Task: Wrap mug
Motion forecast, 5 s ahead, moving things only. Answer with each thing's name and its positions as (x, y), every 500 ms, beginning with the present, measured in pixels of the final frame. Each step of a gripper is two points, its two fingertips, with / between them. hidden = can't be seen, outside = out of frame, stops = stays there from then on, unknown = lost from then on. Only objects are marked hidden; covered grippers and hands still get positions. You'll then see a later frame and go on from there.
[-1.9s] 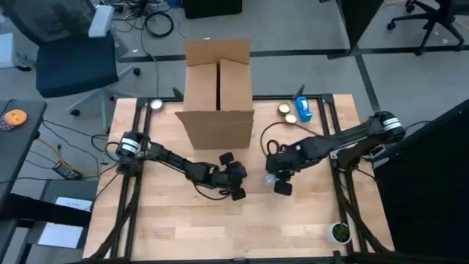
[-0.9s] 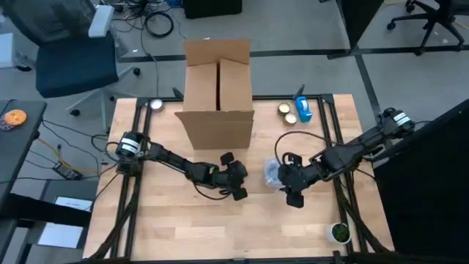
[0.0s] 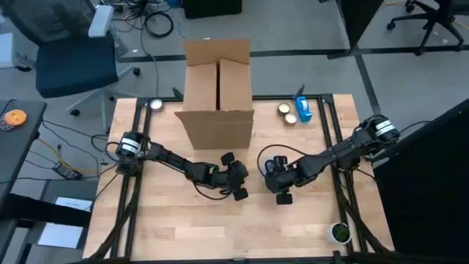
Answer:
bubble-wrapped mug: (275, 169) (271, 163) (248, 144) (237, 63) (221, 76) (243, 93) (261, 104) hidden hidden (259, 117) (260, 117)
cardboard box: (218, 96) (218, 96) (218, 96) (218, 96) (218, 96) (240, 105) (256, 111) stops
left gripper: (245, 174)/(245, 177) (245, 174)/(245, 177) (243, 172)/(244, 175) (249, 168)/(250, 171) (252, 168)/(253, 171) (255, 168)/(256, 170) (258, 167)/(259, 170) (258, 169)/(259, 172) stops
right gripper: (270, 164)/(273, 183) (267, 158)/(270, 176) (258, 134)/(245, 162) (252, 54)/(227, 76) (225, 66)/(213, 84) (247, 82)/(236, 104) (263, 93)/(254, 114) (251, 102)/(244, 116) (251, 103)/(243, 117) (254, 102)/(247, 117) (268, 104)/(263, 120)

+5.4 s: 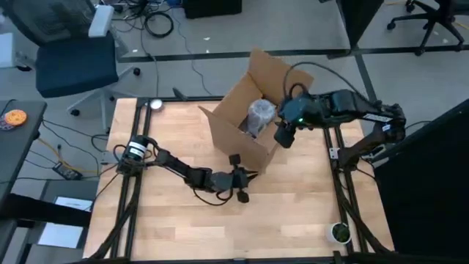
cardboard box: (256, 111) (254, 111) (258, 111) (264, 114) (268, 117) (269, 117) (265, 116) (253, 113) (237, 109) (228, 106) (229, 106)
left gripper: (258, 172)/(258, 175) (258, 172)/(259, 175) (256, 173)/(257, 176) (260, 173)/(260, 176) (262, 171)/(262, 174) (242, 172)/(242, 175) (223, 174)/(224, 177) (214, 174)/(215, 177) (206, 173)/(208, 176) (202, 166)/(204, 169) (204, 148)/(206, 151)
right gripper: (280, 105)/(275, 123) (265, 110)/(260, 123) (263, 111)/(257, 122) (270, 108)/(266, 117) (278, 111)/(276, 115) (294, 128)/(292, 132) (291, 142)/(289, 145) (269, 148)/(268, 151) (248, 149)/(248, 152) (237, 153)/(237, 156) (241, 160)/(241, 163)

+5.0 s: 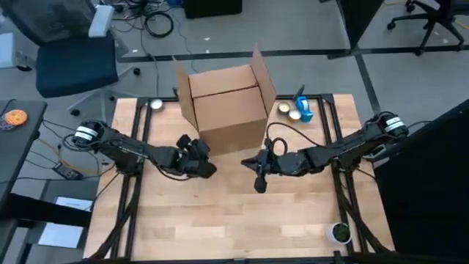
left gripper: (204, 147)/(206, 150) (215, 147)/(216, 150) (212, 140)/(213, 143) (205, 130)/(206, 133) (199, 129)/(201, 132) (181, 144)/(182, 147) (179, 154)/(180, 157) (191, 158)/(192, 161) (197, 152)/(197, 155) stops
right gripper: (241, 161)/(241, 164) (243, 159)/(243, 161) (273, 164)/(273, 166) (280, 171)/(280, 174) (279, 169)/(279, 172) (283, 175)/(283, 178) (281, 174)/(281, 177) (284, 164)/(284, 166) (287, 157)/(287, 160) (293, 167)/(293, 169) (296, 173)/(296, 176)

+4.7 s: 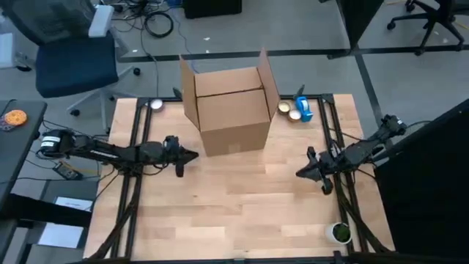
left gripper: (199, 153)/(199, 155) (192, 149)/(192, 151) (186, 148)/(186, 151) (183, 147)/(183, 150) (182, 143)/(183, 146) (181, 139)/(182, 142) (182, 140)/(183, 143) (183, 145)/(184, 148) (185, 149)/(185, 152) stops
right gripper: (296, 172)/(296, 175) (297, 173)/(297, 176) (296, 172)/(296, 175) (295, 169)/(295, 172) (293, 159)/(293, 162) (290, 149)/(290, 151) (289, 149)/(289, 151) (289, 155)/(289, 157) (289, 160)/(289, 162) stops

